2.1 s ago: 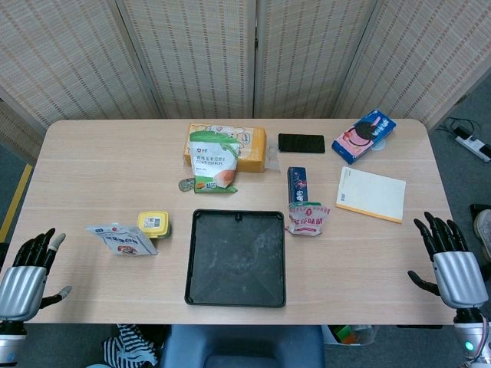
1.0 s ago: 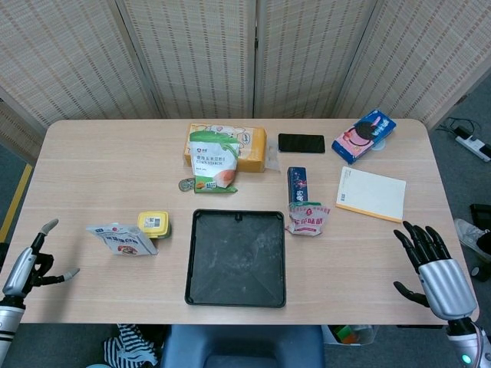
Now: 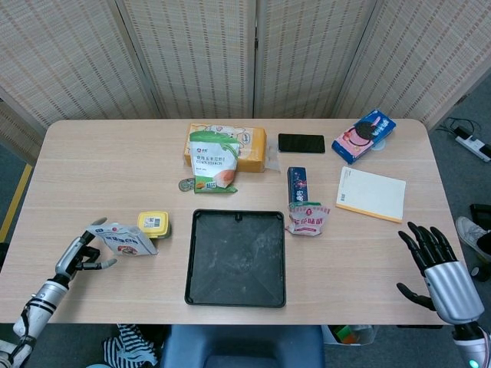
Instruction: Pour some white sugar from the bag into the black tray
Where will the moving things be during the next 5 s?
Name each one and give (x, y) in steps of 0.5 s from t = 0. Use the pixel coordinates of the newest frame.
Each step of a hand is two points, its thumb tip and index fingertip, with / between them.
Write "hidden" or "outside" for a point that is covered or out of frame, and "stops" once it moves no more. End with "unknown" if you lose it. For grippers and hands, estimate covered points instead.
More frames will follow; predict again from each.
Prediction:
white sugar bag: (124, 239) (124, 239) (127, 240) (123, 244) (127, 257) (146, 274) (153, 269) (161, 264) (167, 265) (175, 262) (176, 264)
left robot hand: (116, 261)/(105, 219) (127, 257)/(121, 220) (131, 256)/(124, 228) (128, 256)/(120, 234) (131, 269)/(125, 246) (147, 284)/(140, 265) (143, 280)/(142, 260) (147, 271)/(144, 255) (151, 268)/(149, 254) (159, 266)/(158, 252) (161, 265)/(163, 251)

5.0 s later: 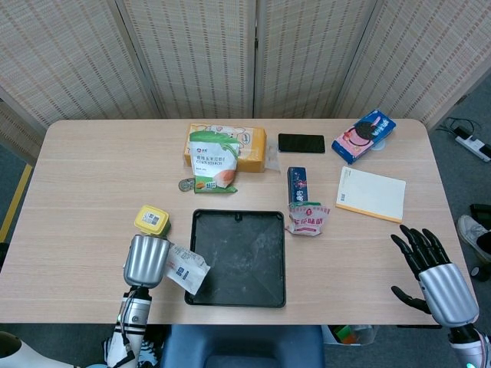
white sugar bag: (176, 264) (177, 260) (175, 255) (173, 255) (180, 264) (172, 271) (157, 266) (156, 253) (162, 247) stops
left robot hand: (161, 265)/(163, 251) (162, 263)/(166, 249) (161, 259)/(169, 243) (163, 260)/(174, 242) (166, 267)/(171, 251) (166, 278)/(162, 260) (157, 277)/(150, 257) (151, 269)/(143, 249) (146, 261)/(145, 238) (126, 265)/(127, 233) (96, 275)/(95, 232)

